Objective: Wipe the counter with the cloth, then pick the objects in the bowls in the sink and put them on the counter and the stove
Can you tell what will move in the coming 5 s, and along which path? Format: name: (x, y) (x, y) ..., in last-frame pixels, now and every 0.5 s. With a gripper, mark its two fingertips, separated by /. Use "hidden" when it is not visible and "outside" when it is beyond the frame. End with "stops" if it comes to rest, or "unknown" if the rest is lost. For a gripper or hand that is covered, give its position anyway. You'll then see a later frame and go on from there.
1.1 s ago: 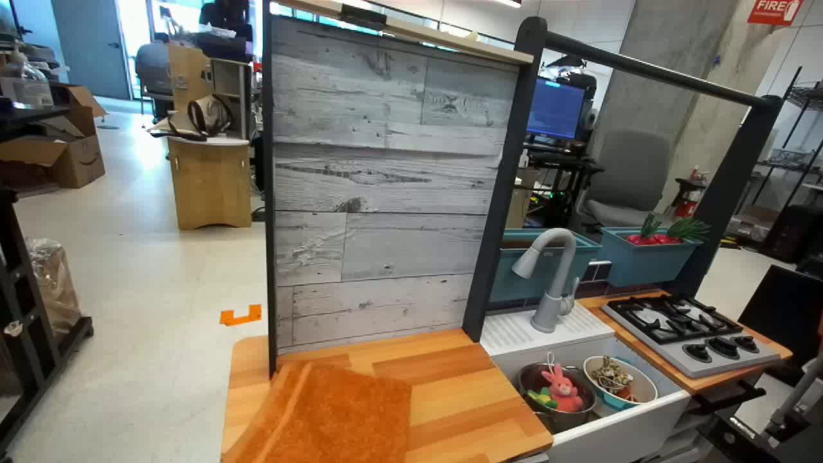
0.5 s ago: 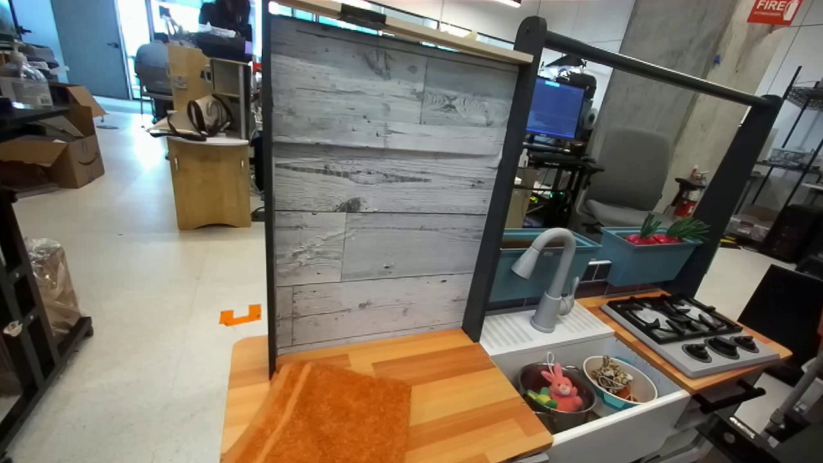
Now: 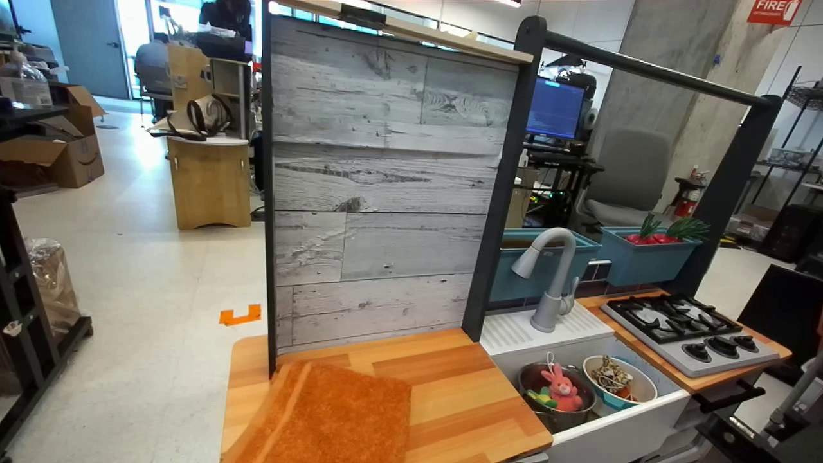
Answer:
gripper: outside outside outside (697, 200)/(638, 193) (597, 272)/(534, 280) (589, 286)/(522, 289) (480, 346)/(405, 344) (422, 384)/(350, 381) (446, 364)/(377, 379) (447, 333)/(383, 352) (401, 376)/(333, 394)

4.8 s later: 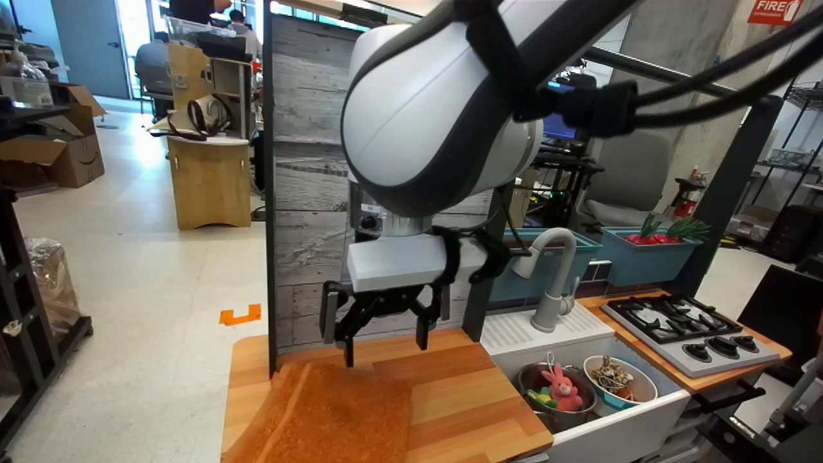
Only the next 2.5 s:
orange cloth: (329, 422) (330, 424) (377, 415) (423, 393) (344, 436) (413, 403)
gripper: (420, 346)/(354, 361) (389, 416)/(318, 438) (430, 410)/(367, 421) (483, 390)/(429, 385) (385, 462)/(313, 462) (441, 420)/(382, 410)

